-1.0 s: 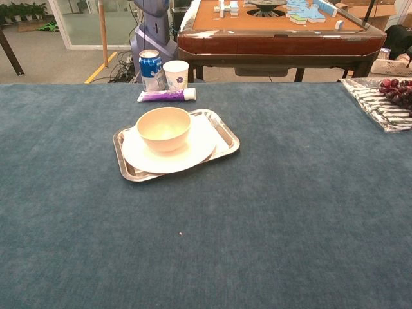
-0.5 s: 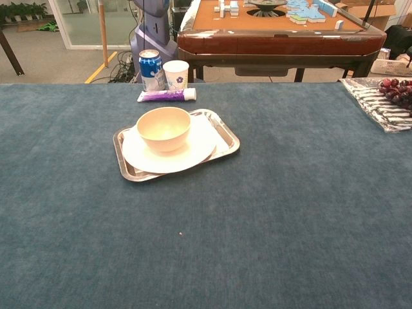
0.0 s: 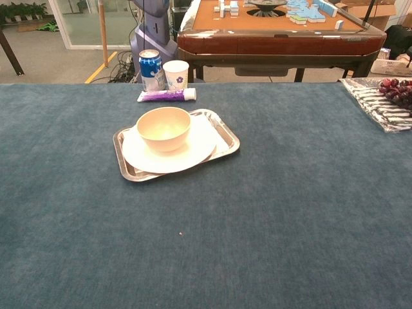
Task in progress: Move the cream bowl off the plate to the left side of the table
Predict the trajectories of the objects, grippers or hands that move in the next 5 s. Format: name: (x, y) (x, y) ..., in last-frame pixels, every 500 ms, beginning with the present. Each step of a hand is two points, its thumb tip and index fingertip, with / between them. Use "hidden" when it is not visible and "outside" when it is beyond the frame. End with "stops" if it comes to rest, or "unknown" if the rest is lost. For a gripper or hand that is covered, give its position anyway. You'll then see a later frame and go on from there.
cream bowl: (164, 129) (164, 129) (164, 129) (164, 129) (164, 129) (164, 129) (164, 129) (164, 129) (164, 129) (161, 129) (149, 117)
left robot hand: outside (60, 143)/(84, 107) (118, 144)/(132, 119) (130, 147)/(140, 124) (131, 147)/(138, 125) (141, 151)/(148, 129) (151, 154)/(157, 133) (153, 146)/(154, 138) (152, 146)/(153, 138) (155, 142)/(155, 137) (145, 127)/(144, 122)

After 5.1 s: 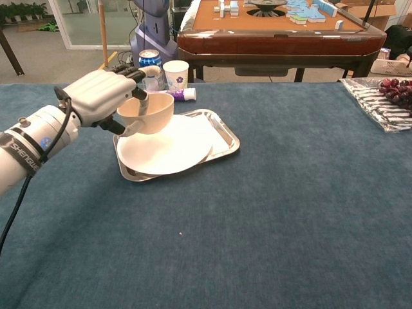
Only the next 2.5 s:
cream bowl: (146, 113) (104, 110) (70, 116) (70, 124) stops
left robot hand: (142, 124)/(141, 118) (103, 118)/(101, 111) (69, 124)/(70, 116) (61, 138)/(76, 116) (48, 138)/(71, 98) outside

